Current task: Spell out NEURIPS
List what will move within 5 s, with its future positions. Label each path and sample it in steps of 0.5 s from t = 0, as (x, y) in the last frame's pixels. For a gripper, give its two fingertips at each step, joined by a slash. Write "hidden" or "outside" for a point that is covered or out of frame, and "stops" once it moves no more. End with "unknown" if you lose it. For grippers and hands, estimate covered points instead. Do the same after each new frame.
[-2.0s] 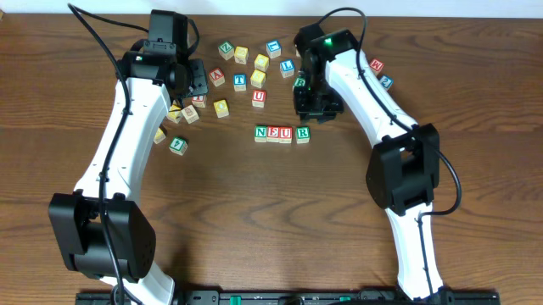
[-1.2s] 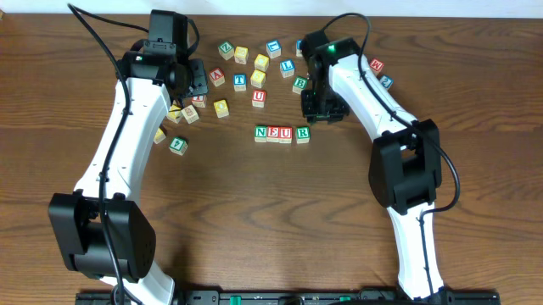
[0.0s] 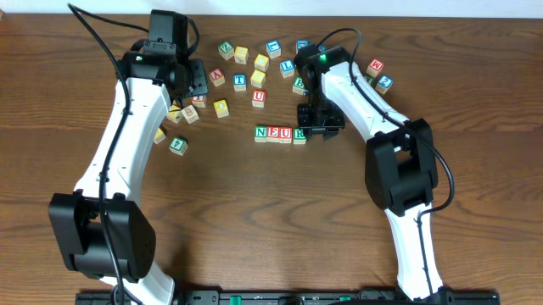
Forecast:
robot's right gripper: (309, 139)/(322, 139) (306, 142)/(318, 141) (305, 148)/(318, 147) (297, 148)/(312, 146) (296, 146)/(309, 144) (297, 148)/(309, 145) (296, 146)/(309, 143) (298, 147)/(306, 145) (299, 112)/(305, 112) (297, 117)/(300, 117) (292, 121)/(295, 121)

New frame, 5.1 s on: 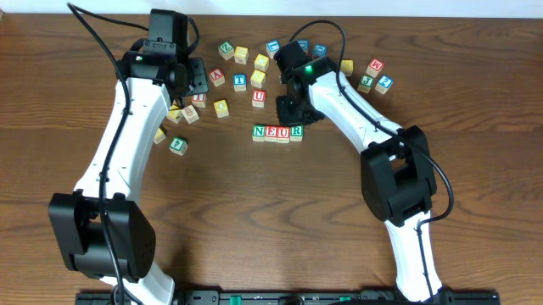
robot's right gripper: (292, 122)/(295, 122) (294, 120)/(295, 120) (296, 121)/(296, 121) (297, 124)/(297, 124) (319, 129)/(319, 129) (311, 143)/(311, 143) (309, 142)/(309, 142) (305, 140)/(305, 140) (302, 138)/(302, 138) (299, 136)/(302, 136) (305, 122)/(309, 122)

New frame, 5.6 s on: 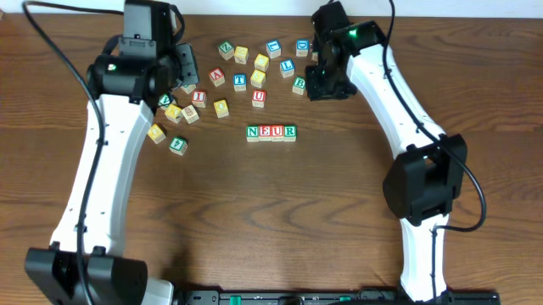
robot's left gripper: (173, 58)/(190, 55) (164, 79)/(183, 75) (164, 85)/(182, 82) (168, 68)/(186, 65) (170, 50)/(189, 47) (176, 53)/(193, 50) (176, 54)/(194, 51) (178, 56)/(195, 53) (178, 56)/(195, 53) (178, 62)/(195, 59) (178, 62)/(195, 59)
robot's right gripper: (312, 96)/(327, 95) (315, 94)/(340, 92) (312, 88)/(338, 87) (309, 63)/(337, 61) (310, 61)/(337, 59) (314, 50)/(340, 50) (301, 62)/(326, 62) (300, 62)/(326, 62) (306, 59)/(333, 60) (325, 58)/(353, 59) (320, 59)/(349, 60)

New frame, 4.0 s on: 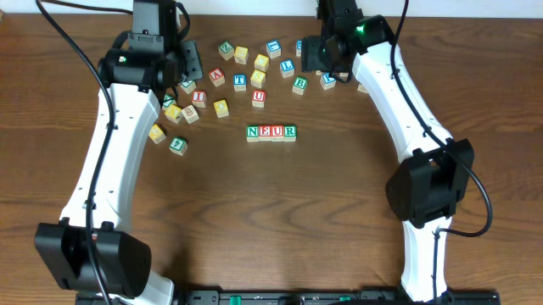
robot's left gripper: (178, 56)/(195, 53) (178, 62)/(195, 59) (178, 62)/(195, 59) (187, 77)/(204, 74) (192, 84)/(217, 81) (194, 87)/(219, 85) (197, 95)/(219, 94) (201, 93)/(214, 93) (199, 82)/(210, 82) (232, 70)/(244, 71) (305, 90)/(317, 92)
robot's right gripper: (306, 59)/(333, 60) (325, 58)/(353, 59) (320, 59)/(349, 60) (308, 65)/(337, 65) (308, 68)/(338, 68) (308, 70)/(339, 70) (308, 70)/(339, 70) (307, 70)/(340, 70) (307, 70)/(340, 70) (332, 64)/(365, 67) (373, 66)/(403, 73)

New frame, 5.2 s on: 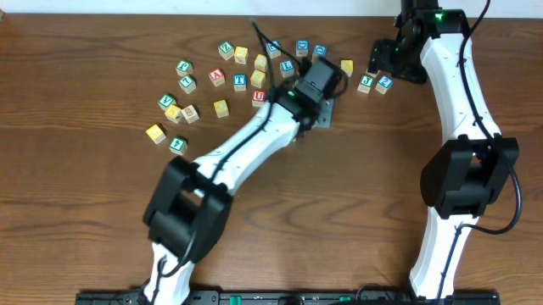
robot's left gripper: (317, 106)/(330, 108) (318, 120)/(329, 121) (314, 129)/(327, 130) (314, 123)/(333, 124) (295, 80)/(317, 82) (181, 56)/(204, 49) (171, 61)/(193, 53) (174, 64)/(195, 56) stops
robot's right gripper: (372, 69)/(403, 76) (372, 72)/(404, 78) (372, 73)/(404, 79) (371, 73)/(405, 79) (371, 81)/(405, 88) (354, 116)/(367, 118) (339, 124)/(346, 124) (329, 125)/(333, 125) (326, 134)/(330, 135) (321, 135)/(326, 136) (313, 135)/(317, 135)

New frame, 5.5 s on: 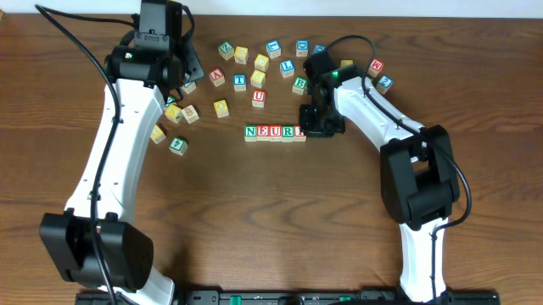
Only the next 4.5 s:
robot's left gripper: (174, 65)/(195, 58) (174, 65)/(195, 58) (168, 58)/(190, 51) (157, 52)/(181, 45) (158, 56)/(181, 49) (158, 58)/(181, 51) (158, 61)/(182, 53) (159, 62)/(183, 55) (159, 57)/(182, 49) (166, 57)/(189, 50)
robot's right gripper: (309, 135)/(314, 135) (310, 119)/(323, 119) (308, 91)/(325, 91) (304, 70)/(324, 71) (294, 68)/(318, 67) (292, 65)/(317, 65) (291, 60)/(316, 60) (289, 57)/(314, 57) (285, 50)/(309, 51) (285, 49)/(309, 50)

